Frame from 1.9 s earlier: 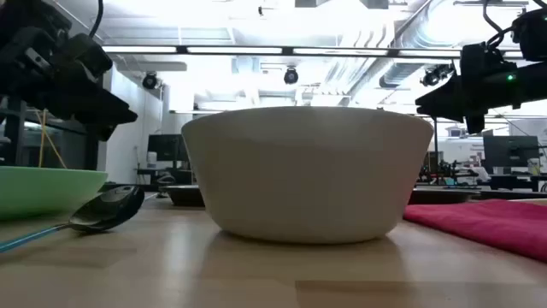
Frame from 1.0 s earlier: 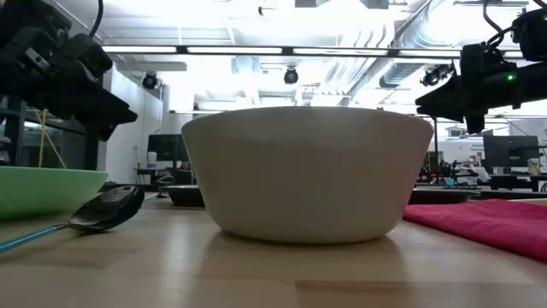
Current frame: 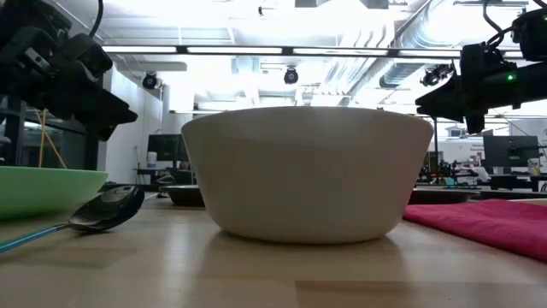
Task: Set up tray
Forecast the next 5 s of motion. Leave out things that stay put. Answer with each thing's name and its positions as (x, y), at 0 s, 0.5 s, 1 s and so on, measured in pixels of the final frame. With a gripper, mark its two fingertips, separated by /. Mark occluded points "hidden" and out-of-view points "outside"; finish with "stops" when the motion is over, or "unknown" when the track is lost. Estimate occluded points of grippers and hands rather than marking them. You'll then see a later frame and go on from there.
robot's right gripper: (415, 105)/(417, 110) (415, 104)/(417, 110) (415, 105)/(417, 110) (415, 104)/(417, 110) (416, 97)/(416, 104) (431, 65)/(430, 72) (456, 10)/(454, 19) (483, 4)/(479, 18) (504, 7)/(499, 23) (534, 3)/(530, 21) outside/(537, 8)

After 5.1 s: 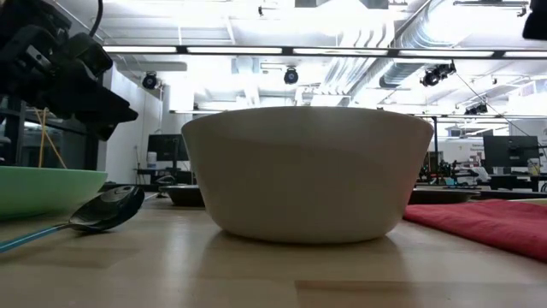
robot's right gripper: outside outside/(541, 2) outside outside outside outside outside outside outside outside outside

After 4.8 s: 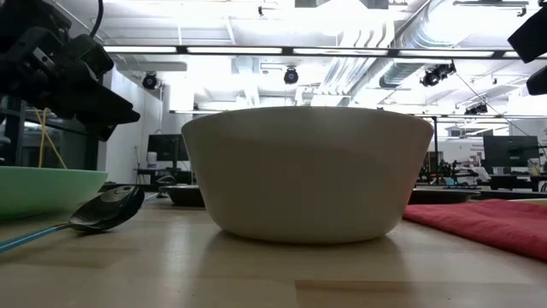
pink mug: hidden hidden hidden hidden hidden hidden (528, 39) (479, 39) (425, 47) (372, 54) (339, 61)
robot's left gripper: (138, 121)/(129, 110) (138, 121)/(129, 110) (138, 121)/(130, 110) (140, 122)/(133, 111) (140, 122)/(133, 111) (148, 106)/(144, 94) (149, 103)/(145, 91) (149, 102)/(145, 90) (156, 81)/(151, 68) (175, 47)/(172, 34) (235, 50)/(235, 40)
robot's right gripper: outside outside outside outside outside outside outside (443, 38)/(443, 38) (379, 53)/(379, 53) (341, 59)/(341, 59) (338, 62)/(338, 62)

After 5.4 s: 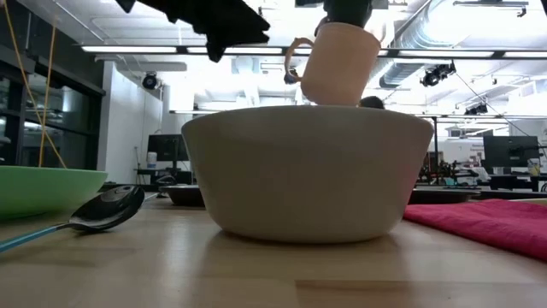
pink mug: (338, 66) (327, 63) (328, 59) (330, 56) (333, 59) (328, 59) (322, 57) (315, 54) (310, 52) stops
robot's left gripper: (268, 40)/(269, 27) (274, 47)/(275, 36) (272, 53)/(274, 44) (272, 54)/(273, 44) (273, 54)/(274, 44) (274, 55)/(275, 44) (275, 54)/(277, 44) (275, 55)/(277, 45) (277, 64)/(279, 57) (278, 61)/(280, 56) (279, 60)/(280, 58)
robot's right gripper: (336, 65)/(336, 65) (326, 62)/(326, 62) (324, 58)/(324, 58) (323, 56)/(323, 56) (326, 60)/(326, 60) (320, 58)/(320, 58) (315, 55)/(315, 55) (309, 52)/(309, 52) stops

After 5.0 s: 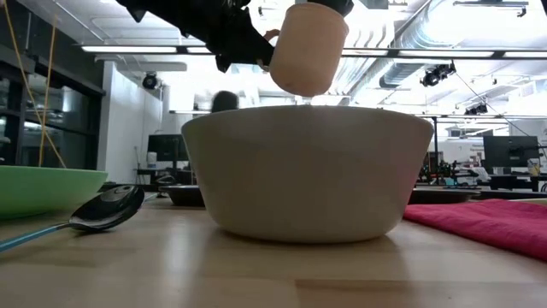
pink mug: (307, 50) (305, 51) (278, 47) (262, 45) (262, 59) (260, 81) (255, 92) (253, 104) (255, 126) hidden hidden
robot's left gripper: (279, 60)/(280, 58) (278, 61)/(279, 59) (276, 64)/(277, 63) (274, 69)/(274, 68) (266, 77)/(267, 77) (248, 94)/(249, 93) (237, 100)/(238, 100) (236, 114)/(237, 114) (245, 136)/(246, 136) (233, 148)/(234, 148) (223, 153)/(225, 153)
robot's right gripper: (309, 51)/(309, 52) (309, 54)/(309, 54) (310, 48)/(309, 50) (314, 30)/(312, 34) (317, 27)/(315, 31) (322, 29)/(320, 33) (322, 30)/(320, 34) (321, 32)/(320, 35) (324, 34)/(323, 36) (319, 32)/(318, 33) (307, 26)/(307, 27)

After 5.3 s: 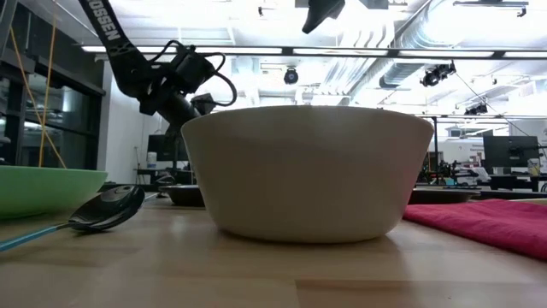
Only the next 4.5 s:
robot's left gripper: (220, 152)/(224, 151) (226, 161)/(229, 161) (227, 169)/(231, 168) (227, 170)/(230, 169) (222, 173)/(227, 172) stops

